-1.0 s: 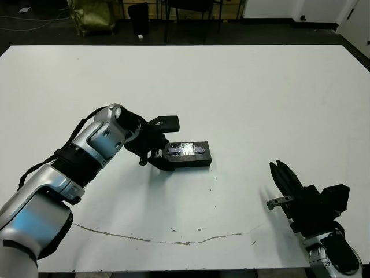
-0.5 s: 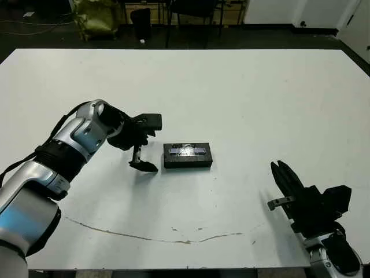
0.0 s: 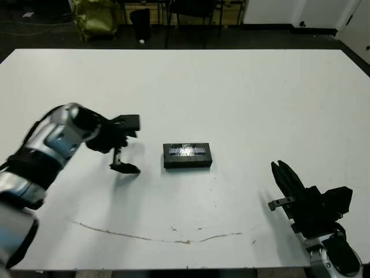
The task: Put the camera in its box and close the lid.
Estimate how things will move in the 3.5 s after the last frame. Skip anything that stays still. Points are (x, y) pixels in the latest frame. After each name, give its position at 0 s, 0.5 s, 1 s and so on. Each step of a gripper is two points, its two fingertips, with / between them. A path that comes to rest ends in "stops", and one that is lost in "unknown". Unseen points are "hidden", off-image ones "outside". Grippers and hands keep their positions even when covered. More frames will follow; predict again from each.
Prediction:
left gripper: (137, 137)/(140, 172) (141, 93)/(160, 107) (173, 112)/(179, 114) (178, 127)/(183, 128) (184, 142)/(187, 142) (182, 143)/(185, 144) (135, 115)/(139, 115) (91, 112)/(96, 112)
right gripper: (272, 162)/(279, 160) (272, 162)/(279, 160) (271, 160)/(277, 159) (270, 161)/(276, 160) (269, 162)/(276, 161) (268, 163)/(275, 162) (268, 152)/(275, 151) (268, 133)/(275, 131)

